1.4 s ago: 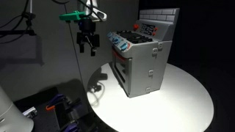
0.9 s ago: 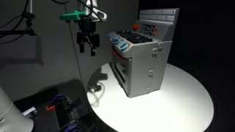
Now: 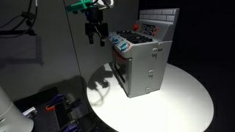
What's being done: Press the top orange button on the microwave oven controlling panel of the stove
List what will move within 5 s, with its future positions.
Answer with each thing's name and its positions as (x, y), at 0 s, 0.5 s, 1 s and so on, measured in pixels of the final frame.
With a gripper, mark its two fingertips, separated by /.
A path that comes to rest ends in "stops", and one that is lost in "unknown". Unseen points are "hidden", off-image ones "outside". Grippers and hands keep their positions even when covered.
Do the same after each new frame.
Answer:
gripper: (102, 47)/(92, 45) (116, 35)/(107, 35) (132, 30)/(123, 30) (143, 28)/(135, 28) (145, 27)/(137, 28) (147, 27)/(138, 27) (151, 27)/(143, 27) (156, 29)/(148, 28) (158, 31)/(151, 29) (161, 31)/(154, 29) (161, 30)/(155, 29)

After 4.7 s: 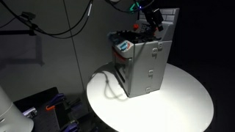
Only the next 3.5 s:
gripper: (161, 30)/(154, 29) (161, 30)/(155, 29) (162, 31)/(155, 29) (163, 31)/(156, 29) (160, 29)/(154, 28) (150, 22)/(143, 21) (134, 17)/(127, 16) (119, 9)/(112, 9)

